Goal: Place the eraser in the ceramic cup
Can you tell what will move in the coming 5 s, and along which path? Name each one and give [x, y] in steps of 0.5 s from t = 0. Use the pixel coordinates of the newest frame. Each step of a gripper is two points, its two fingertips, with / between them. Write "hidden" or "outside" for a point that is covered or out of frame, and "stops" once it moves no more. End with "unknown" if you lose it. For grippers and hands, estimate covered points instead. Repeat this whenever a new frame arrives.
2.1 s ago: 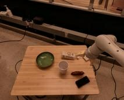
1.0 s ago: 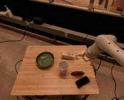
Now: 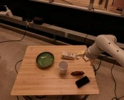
robot's right gripper: [90, 66]/[78, 58] [90, 66]/[78, 58] [91, 65]/[79, 57] [93, 66]/[82, 56] [95, 72]/[84, 60] [96, 74]/[86, 61] [96, 74]/[85, 62] [96, 80]/[86, 66] [96, 83]/[86, 70] [95, 84]/[85, 72] [94, 85]/[84, 73]

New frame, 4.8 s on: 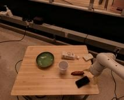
black eraser: [83, 82] [83, 82] [83, 82] [83, 82] [83, 82] [83, 82] [83, 83] [83, 84] [83, 83] [84, 81] [85, 78]
robot's right gripper: [94, 85]/[84, 73] [94, 85]/[84, 73] [96, 87]/[85, 75] [96, 90]/[85, 78] [94, 90]/[84, 78] [95, 90]/[84, 78] [92, 86]/[87, 81] [91, 85]/[88, 82] [91, 84]/[89, 80] [93, 83]/[90, 79] [95, 82]/[93, 78]

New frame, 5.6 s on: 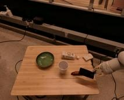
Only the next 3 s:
black eraser: [87, 73] [82, 68] [77, 64] [73, 63] [69, 62] [66, 63] [65, 63]
robot's right gripper: [96, 75]/[94, 72] [90, 70]/[88, 66] [85, 65]/[83, 62] [81, 64]/[79, 61] [77, 62]/[75, 59] [75, 64]/[71, 59] [77, 67]/[68, 56]

